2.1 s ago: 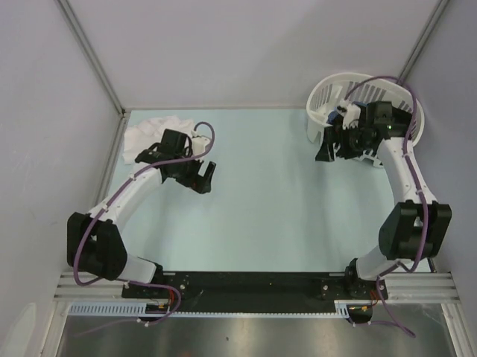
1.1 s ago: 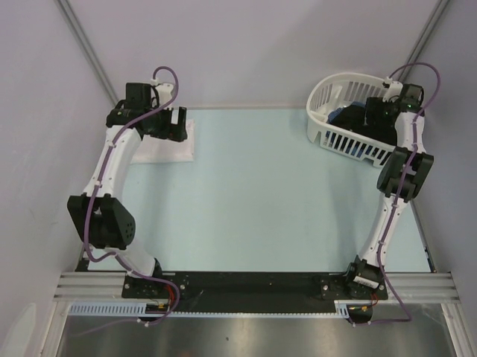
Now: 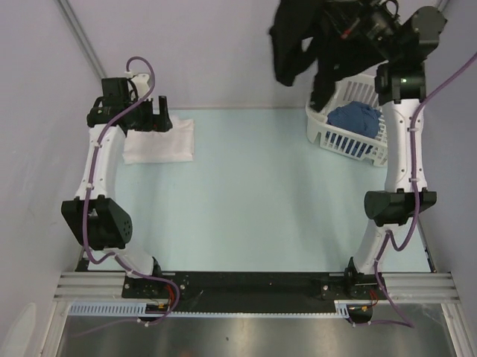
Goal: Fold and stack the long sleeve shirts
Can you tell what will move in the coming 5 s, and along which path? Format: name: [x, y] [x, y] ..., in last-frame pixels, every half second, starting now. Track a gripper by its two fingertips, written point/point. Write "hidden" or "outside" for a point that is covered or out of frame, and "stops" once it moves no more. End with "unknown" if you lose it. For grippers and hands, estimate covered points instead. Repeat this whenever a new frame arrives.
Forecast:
black long sleeve shirt: [322, 43] [259, 185] [245, 218] [253, 215] [290, 196] [297, 195] [292, 194] [287, 193] [283, 192] [281, 190] [279, 190]
robot's left gripper: [147, 124]/[172, 125] [147, 139]/[168, 141] [158, 166]/[177, 168] [155, 185]/[175, 187] [177, 175]/[192, 183] [218, 147]/[229, 157] [214, 178]/[214, 178] [199, 168]/[199, 168] [199, 165]/[199, 165] [191, 169]/[191, 169] [182, 169]/[182, 169]
robot's right gripper: [325, 1]/[325, 1] [315, 147]/[333, 147] [251, 216]/[254, 198] [260, 242]/[259, 238] [323, 193]/[324, 185] [290, 204]/[297, 192] [302, 204]/[311, 197] [299, 188]/[305, 178] [271, 235]/[273, 220] [267, 202]/[267, 202] [316, 176]/[316, 176]

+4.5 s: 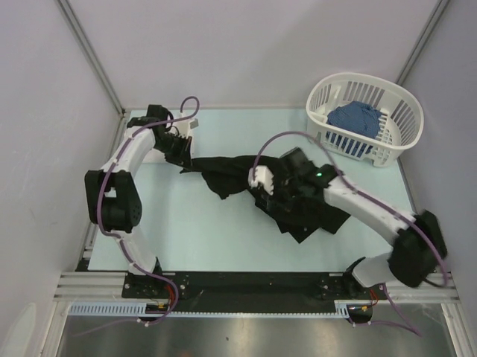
black long sleeve shirt: [281, 190] [279, 190] [277, 190] [277, 191] [277, 191] [275, 189] [274, 189] [281, 186] [290, 172] [284, 176] [275, 190]
robot's left gripper: [192, 169]/[192, 169] [182, 169]/[182, 169] [185, 168]/[185, 168] [186, 170]/[186, 170] [187, 171]/[187, 171] [187, 176]/[187, 176] [187, 175]/[187, 175] [187, 175]/[187, 175] [177, 177]/[177, 177] [175, 194]/[175, 194] [180, 192]/[180, 192]
robot's right gripper: [268, 208]/[268, 208] [314, 173]/[314, 173] [307, 141]/[307, 141] [307, 168]/[314, 161] [294, 235]/[296, 230] [300, 244]/[302, 233] [300, 231]/[300, 231] [289, 164]/[289, 164] [346, 82]/[346, 82] [286, 102]/[286, 102] [297, 142]/[313, 138]

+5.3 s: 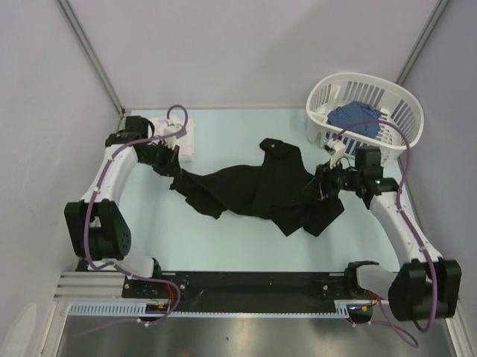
robot's right gripper: [302, 190]/[311, 185] [296, 200]/[307, 196] [295, 162]/[296, 162] [299, 176]/[310, 173] [293, 179]/[293, 179] [272, 141]/[273, 141] [289, 162]/[297, 162] [291, 176]/[297, 175] [292, 179]/[300, 178] [291, 181]/[300, 179] [286, 173]/[286, 173]

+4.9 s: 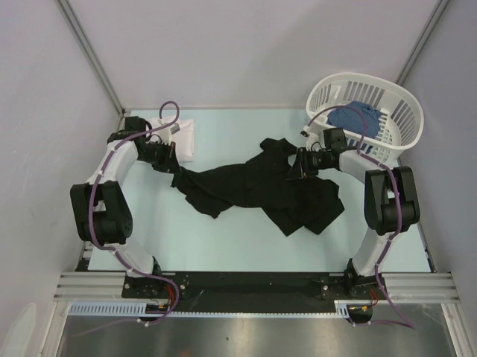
black long sleeve shirt: [270, 188] [270, 189] [270, 189] [270, 189] [270, 189] [268, 188] [268, 185] [238, 133] [250, 110] [260, 148] [249, 194]
robot's left gripper: [182, 172]/[182, 172] [178, 178]/[178, 178] [176, 182]/[176, 182] [176, 182]/[176, 182] [176, 183]/[176, 183] [177, 182]/[177, 182] [167, 177]/[167, 177] [156, 96]/[156, 96] [123, 34]/[123, 34] [172, 211]/[172, 211] [163, 237]/[165, 244]
robot's right gripper: [286, 178]/[288, 177] [298, 176]/[298, 176] [297, 193]/[308, 193] [302, 179]/[313, 181] [294, 184]/[304, 187] [284, 173]/[286, 174] [311, 152]/[311, 152] [303, 57]/[303, 57] outside [320, 184]/[320, 184] [331, 247]/[333, 228]

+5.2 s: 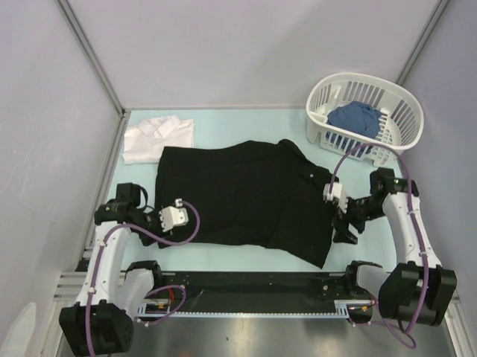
robot's left gripper: [160, 228]/[163, 239] [160, 181]/[170, 194] [159, 179]/[170, 192] [160, 177]/[171, 190] [159, 176]/[170, 190] [159, 176]/[170, 190] [159, 176]/[170, 190] [159, 176]/[170, 190] [164, 170]/[175, 183] [165, 182]/[174, 196] [155, 230]/[164, 242]
robot's right gripper: [333, 240]/[337, 220] [321, 177]/[333, 168] [328, 175]/[329, 175] [320, 179]/[330, 169] [328, 181]/[330, 180] [329, 174]/[337, 169] [329, 180]/[334, 177] [331, 168]/[331, 168] [278, 222]/[278, 222] [266, 245]/[266, 245] [292, 245]/[292, 245]

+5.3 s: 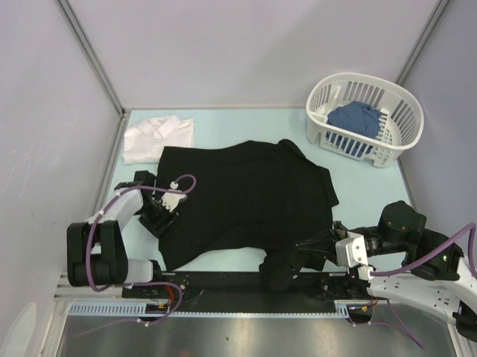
black long sleeve shirt: [245, 203] [245, 203] [244, 203] [244, 204] [244, 204] [244, 204] [244, 204] [244, 204] [245, 212] [247, 222] [247, 222]
robot's left gripper: [155, 230]/[164, 238] [158, 224]/[158, 224] [155, 205]/[164, 212] [165, 185]/[176, 196] [193, 141]/[201, 151] [191, 140]/[199, 150] [186, 142]/[195, 152] [183, 147]/[193, 155] [176, 153]/[187, 163] [189, 157]/[198, 167] [197, 159]/[207, 169]
robot's right gripper: [294, 246]/[294, 246] [295, 247]/[295, 247] [283, 253]/[283, 253] [289, 246]/[283, 217] [269, 150]/[276, 140] [263, 135]/[272, 126] [261, 150]/[267, 142] [263, 149]/[263, 149] [271, 220]/[270, 216] [281, 181]/[286, 169] [263, 181]/[273, 176]

